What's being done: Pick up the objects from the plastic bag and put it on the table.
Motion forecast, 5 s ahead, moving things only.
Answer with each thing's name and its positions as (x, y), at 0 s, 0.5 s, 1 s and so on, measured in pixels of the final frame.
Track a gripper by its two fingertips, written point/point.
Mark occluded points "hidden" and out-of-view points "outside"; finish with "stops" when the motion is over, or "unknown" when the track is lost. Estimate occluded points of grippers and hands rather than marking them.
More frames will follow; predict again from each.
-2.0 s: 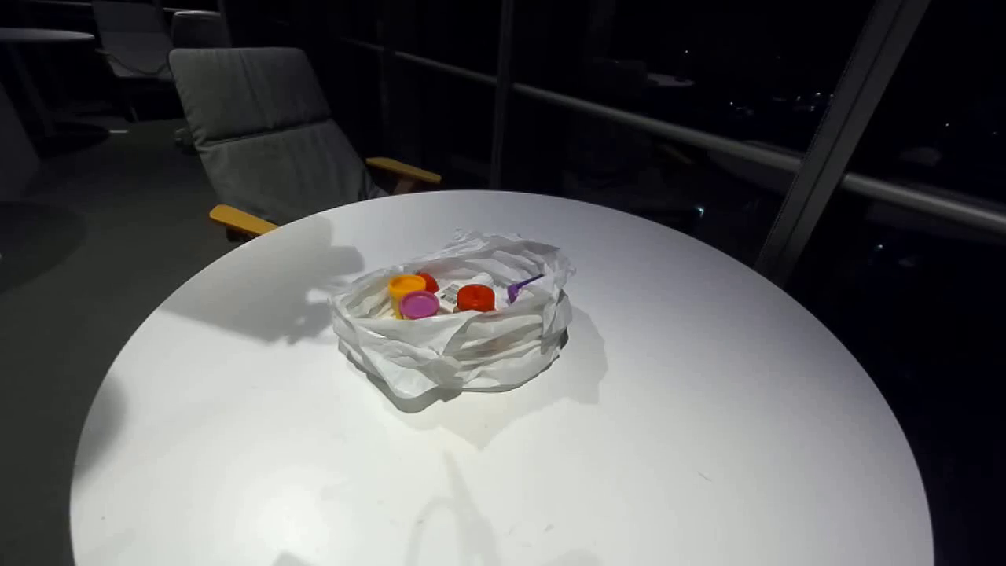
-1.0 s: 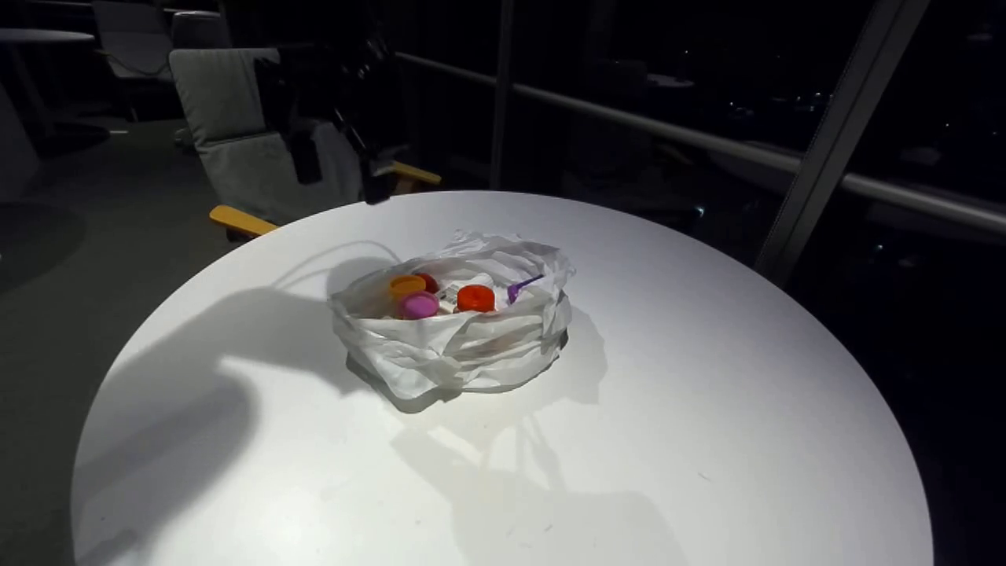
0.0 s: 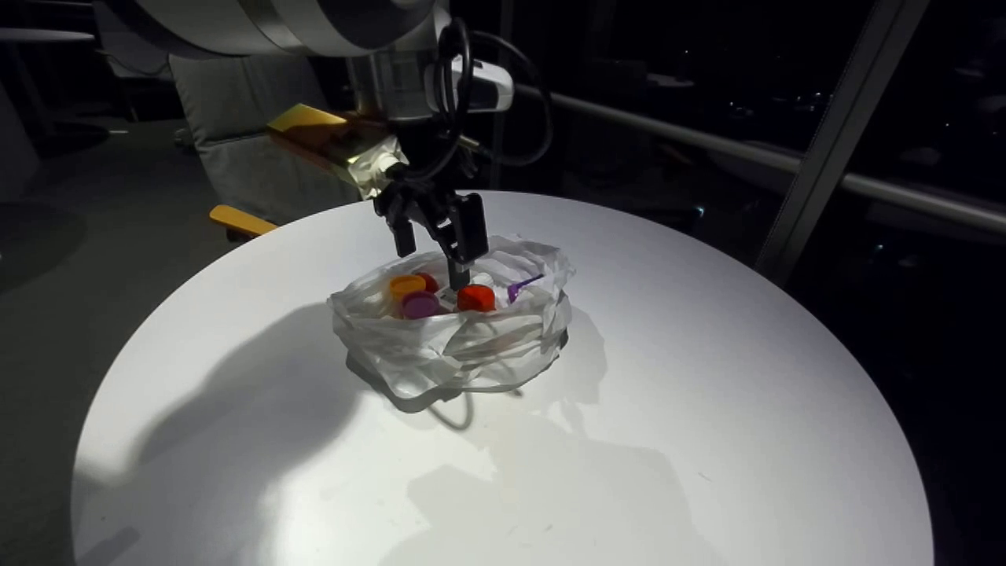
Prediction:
spice jar with red lid: (476, 332) (476, 332) (476, 332) (479, 332) (482, 318) (485, 296) (489, 275) (531, 337) (573, 400) (590, 423) (590, 420)
gripper: (460, 285)/(409, 256) (479, 305)/(433, 272) (479, 310)/(438, 276) (485, 309)/(463, 290) (486, 300)/(465, 282) (455, 212)/(432, 193) (503, 249)/(478, 216) (584, 389)/(559, 345) (600, 418)/(576, 379) (618, 406)/(586, 356) (569, 244)/(522, 197)

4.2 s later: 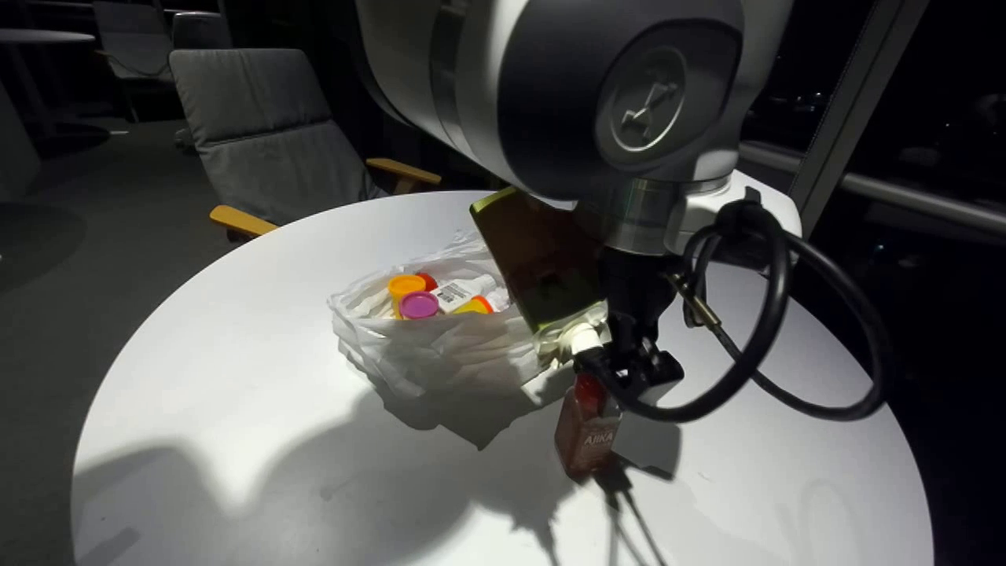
white open pill bottle: (509, 324) (509, 324) (509, 324) (509, 324) (511, 324) (520, 324) (529, 321) (528, 309) (491, 257) (450, 275) (460, 384)
gripper: (609, 413)/(585, 374) (624, 360)/(578, 303) (509, 218)/(472, 173) (473, 272)/(453, 226) (506, 329)/(492, 282) (521, 315)/(512, 268) (535, 330)/(532, 289) (530, 322)/(530, 296) (501, 250)/(499, 225) (437, 263)/(436, 230) (479, 402)/(479, 352)

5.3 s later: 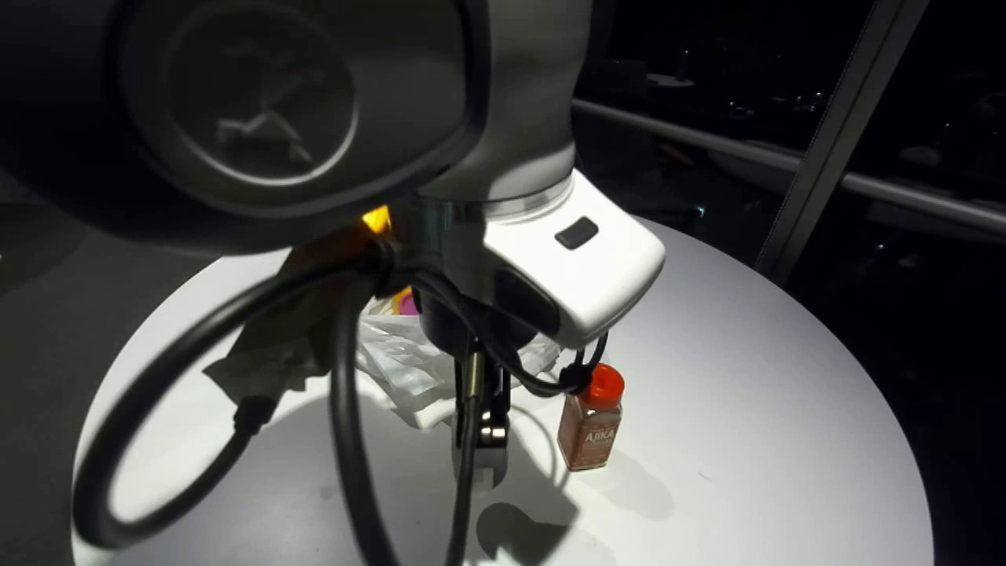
white open pill bottle: (479, 447) (463, 449) stops
purple plastic container: hidden hidden hidden hidden (531, 294) (531, 294) (532, 294) (532, 295) (533, 296) (501, 281) (470, 266)
gripper: (486, 456)/(485, 402) (465, 458)/(466, 406) (471, 432)/(459, 350) (492, 300)/(450, 254) (483, 248)/(445, 216) (502, 287)/(474, 251) (530, 290)/(505, 253) (543, 314)/(520, 276) (537, 313)/(527, 294) (536, 306)/(525, 286) (473, 276)/(462, 256)

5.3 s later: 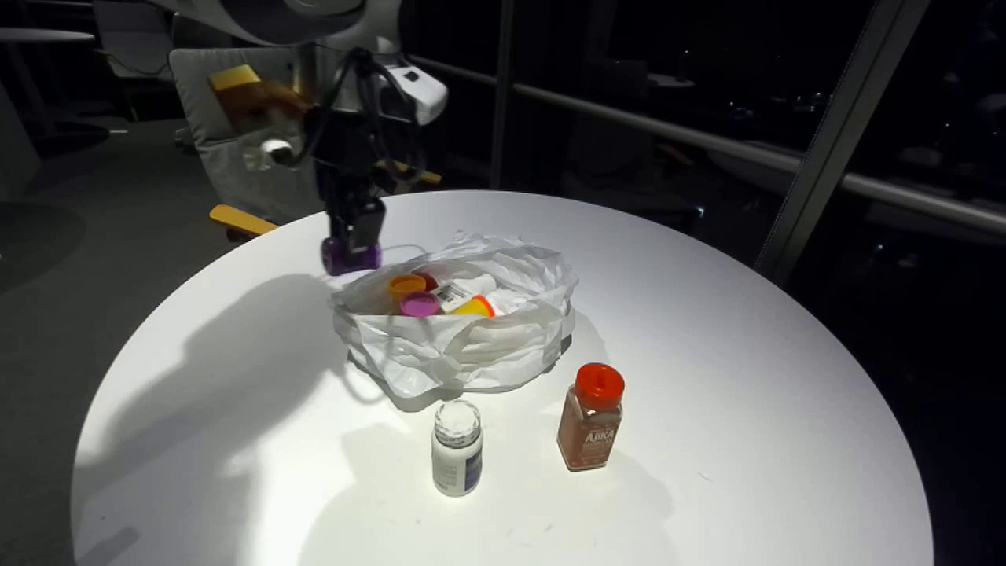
purple plastic container: (350, 255) (233, 310) (254, 335) (260, 322) (244, 315) (225, 309) (211, 304) (196, 299) (176, 293) hidden hidden
gripper: (355, 264)/(341, 244) (239, 316)/(216, 300) (261, 336)/(236, 323) (276, 295)/(236, 274) (334, 238)/(285, 214) (430, 265)/(384, 238) (450, 286)/(405, 259) (492, 316)/(449, 290) (494, 326)/(456, 297) (492, 319)/(475, 305) (497, 331)/(464, 302)

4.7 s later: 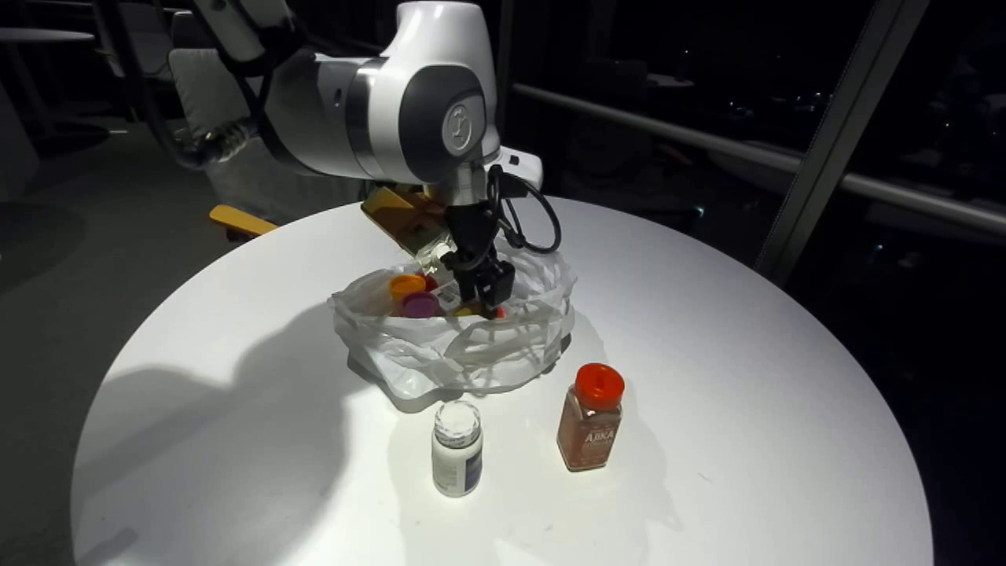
yellow tub with red-orange lid: (478, 319) (475, 319) (486, 315) (501, 297) (383, 275) (311, 323) (265, 391) stops
gripper: (490, 318)/(469, 301) (500, 334)/(465, 302) (501, 329)/(483, 310) (524, 307)/(506, 288) (427, 265)/(406, 247) (279, 323)/(256, 305) (285, 396)/(262, 376) (327, 333)/(283, 301) (385, 283)/(332, 255) (427, 301)/(373, 278) (448, 321)/(395, 302)

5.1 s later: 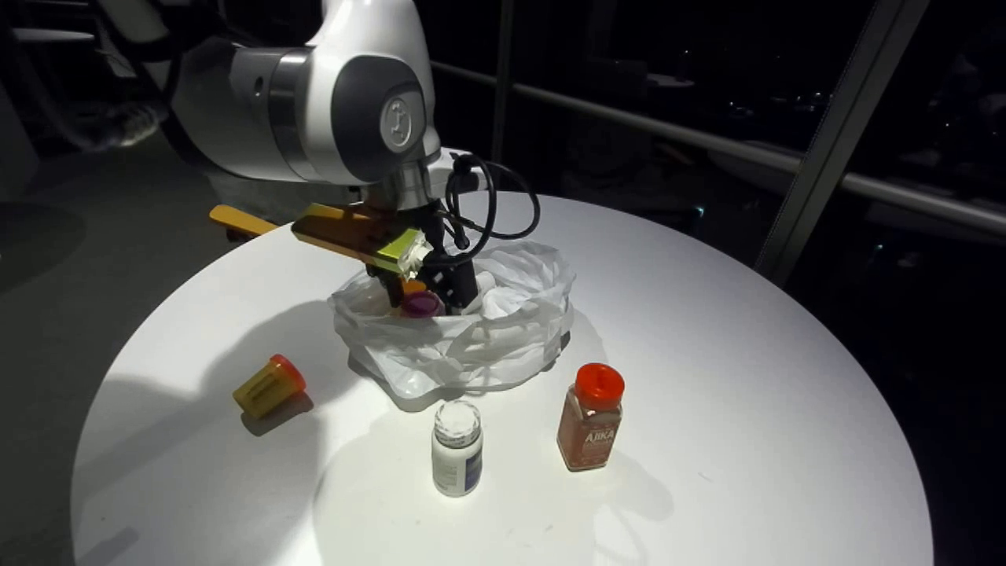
yellow tub with magenta lid: (421, 318) (426, 318) (394, 289) (325, 268) (305, 306) (368, 373) (332, 404) (328, 417) stops
gripper: (453, 323)/(400, 305) (447, 324)/(418, 314) (432, 297)/(403, 287) (338, 276)/(309, 267) (332, 322)/(304, 302) (409, 398)/(372, 365) (368, 414)/(332, 385) (343, 432)/(308, 407) (374, 361)/(316, 324) (379, 277)/(324, 247) (403, 257)/(354, 229)

